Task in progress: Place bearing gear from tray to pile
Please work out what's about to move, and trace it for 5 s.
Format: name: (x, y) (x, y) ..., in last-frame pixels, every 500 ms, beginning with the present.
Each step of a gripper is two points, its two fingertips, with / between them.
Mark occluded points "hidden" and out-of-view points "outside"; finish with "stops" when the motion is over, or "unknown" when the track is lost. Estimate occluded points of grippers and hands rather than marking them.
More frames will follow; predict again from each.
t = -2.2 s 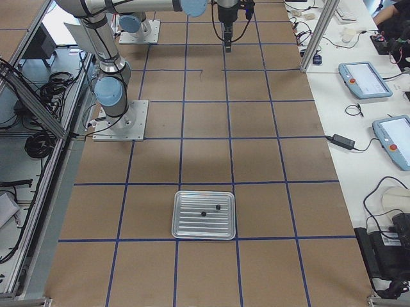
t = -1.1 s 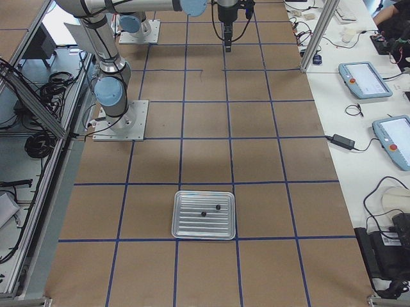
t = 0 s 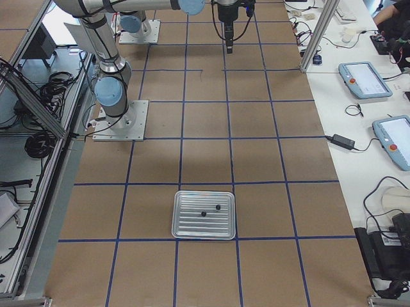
small black bearing gear: (204, 214) (204, 214) (204, 214) (204, 214) (204, 214) hidden hidden hidden hidden hidden (234, 107)
robot's right gripper: (230, 41)/(230, 53) (230, 59)/(235, 70) (226, 115)/(235, 131) (216, 188)/(229, 206) (203, 204)/(215, 221) (198, 206)/(210, 222) (198, 207)/(209, 221) (201, 212)/(205, 217) (203, 206)/(206, 211) (217, 162)/(219, 168) (234, 100)/(235, 104)

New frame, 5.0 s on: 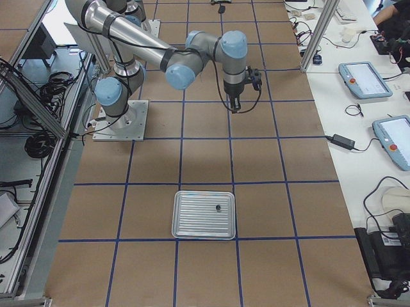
small black bearing gear: (234, 111) (230, 71) (228, 68) stops
robot's left gripper: outside outside outside outside outside (227, 7)/(229, 13) (230, 42)/(232, 50) (227, 58)/(229, 67) (229, 62)/(230, 71) (227, 65)/(228, 71) (226, 67)/(226, 69)
robot's right gripper: (234, 106)/(235, 110) (231, 66)/(230, 70) (226, 59)/(225, 62) (224, 62)/(224, 66) (231, 58)/(229, 69) (237, 79)/(238, 91) (231, 128)/(233, 145) (224, 173)/(228, 192) (216, 191)/(221, 210) (214, 196)/(219, 214) (215, 198)/(219, 213)

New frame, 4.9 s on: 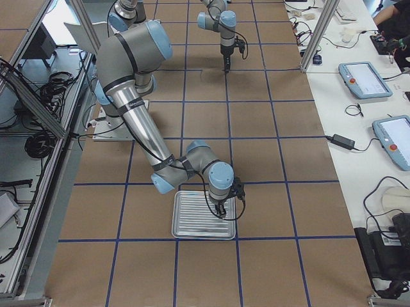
small black bearing gear: hidden hidden hidden hidden hidden (230, 114) (227, 97) (222, 76) (219, 61) (219, 63) (219, 66)
robot's left gripper: (226, 67)/(226, 69) (229, 59)/(229, 62) (230, 25)/(230, 27) (217, 5)/(217, 7) (212, 8)/(211, 10) (213, 8)/(212, 10) (216, 1)/(215, 6) outside/(223, 1) (224, 3)/(226, 9) (222, 15)/(223, 21) (220, 38)/(222, 44)
robot's right gripper: (214, 198)/(219, 213) (216, 200)/(220, 213) (218, 204)/(220, 211) (219, 204)/(221, 209) (226, 175)/(227, 180) (230, 116)/(231, 120) (225, 68)/(225, 71) (220, 57)/(220, 59) (220, 59)/(220, 62) (224, 52)/(225, 62) (224, 54)/(224, 65)

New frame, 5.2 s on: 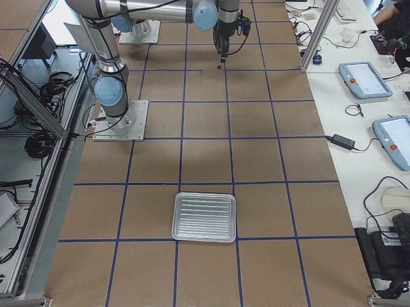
robot's left gripper: (217, 49)/(219, 56) (218, 59)/(220, 66) (219, 63)/(220, 70) (219, 66)/(219, 69) (224, 44)/(224, 47) (222, 12)/(221, 14) (213, 8)/(213, 10) (213, 12)/(212, 14) (215, 7)/(214, 13) outside outside
robot's right gripper: (222, 46)/(222, 58) (223, 40)/(223, 52) (228, 37)/(228, 49) (228, 36)/(228, 48) (228, 37)/(227, 49) (228, 36)/(227, 49) (228, 37)/(228, 50) (228, 36)/(228, 49) (228, 36)/(228, 49) (226, 36)/(226, 48) (225, 38)/(225, 50)

